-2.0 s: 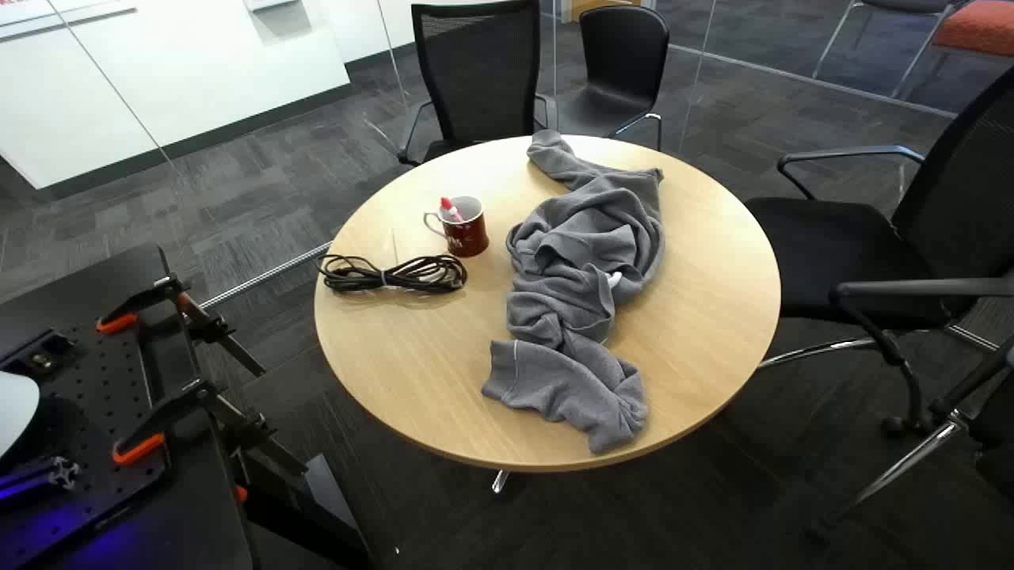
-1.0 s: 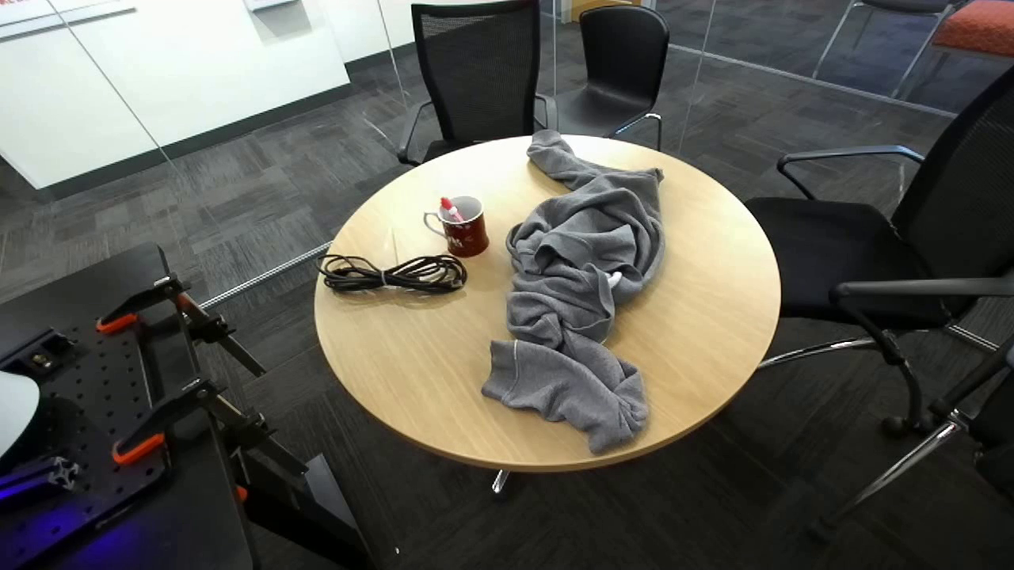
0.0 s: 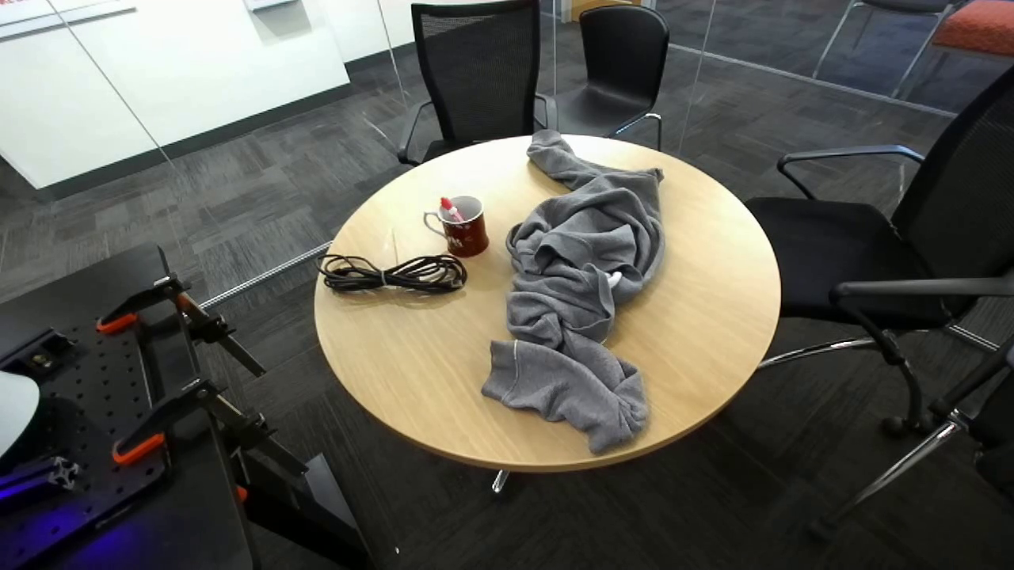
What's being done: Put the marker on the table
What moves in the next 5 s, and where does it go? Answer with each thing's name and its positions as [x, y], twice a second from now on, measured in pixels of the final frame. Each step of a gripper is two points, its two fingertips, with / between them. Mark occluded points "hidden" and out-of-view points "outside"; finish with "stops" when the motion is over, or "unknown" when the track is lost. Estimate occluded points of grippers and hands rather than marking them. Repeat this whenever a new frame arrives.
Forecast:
gripper: outside outside [454, 6]/[389, 18] [455, 52]/[396, 68] [447, 72]/[392, 87] [446, 72]/[392, 87] [455, 89]/[408, 110] [452, 118]/[414, 142] [455, 141]/[421, 164] [461, 157]/[429, 180] [460, 178]/[428, 199]

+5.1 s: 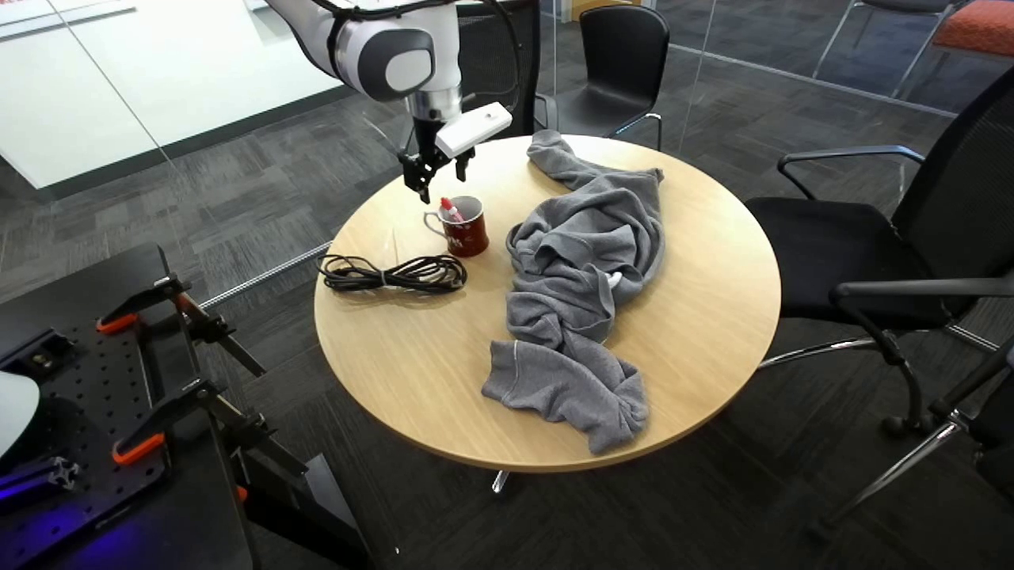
red marker: [458, 222] [458, 222] [458, 222] [459, 221] [462, 219] [460, 201] [452, 168] [444, 146] [444, 150] [444, 155] [446, 159]
gripper: [460, 180]/[428, 201] [455, 192]/[432, 207] [451, 196]/[438, 205] [453, 198]/[440, 207] [452, 198]/[446, 202] [453, 184]/[447, 188] [438, 144]/[432, 148] [423, 117]/[418, 122] [416, 114]/[412, 119] [421, 128]/[418, 133] [426, 138]/[422, 143]

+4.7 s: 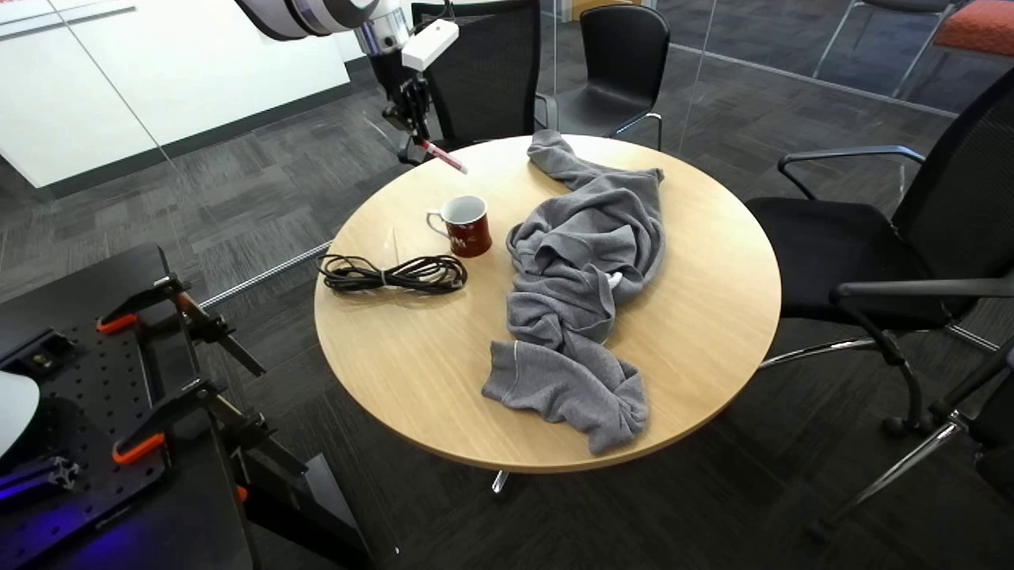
red marker: [444, 157] [447, 161] [450, 166] [450, 174] [450, 187] [451, 196] [453, 201] [452, 208] stops
gripper: [424, 138]/[421, 143] [426, 138]/[423, 143] [429, 150]/[426, 155] [431, 158]/[428, 163] [432, 174]/[430, 178] [433, 185]/[431, 189] [434, 190]/[432, 193] [434, 191]/[430, 199] [439, 167]/[429, 184] [433, 133]/[422, 151] [416, 114]/[398, 132]

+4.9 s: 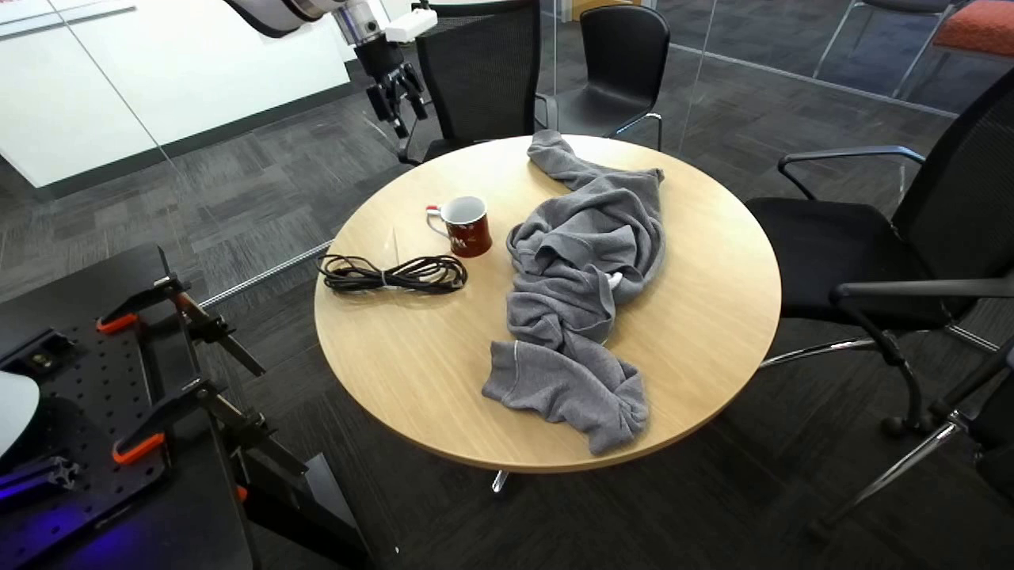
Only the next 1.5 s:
gripper: [422, 118]/[405, 135] [400, 110]/[375, 128] [382, 114]/[351, 135] [378, 115]/[346, 137]

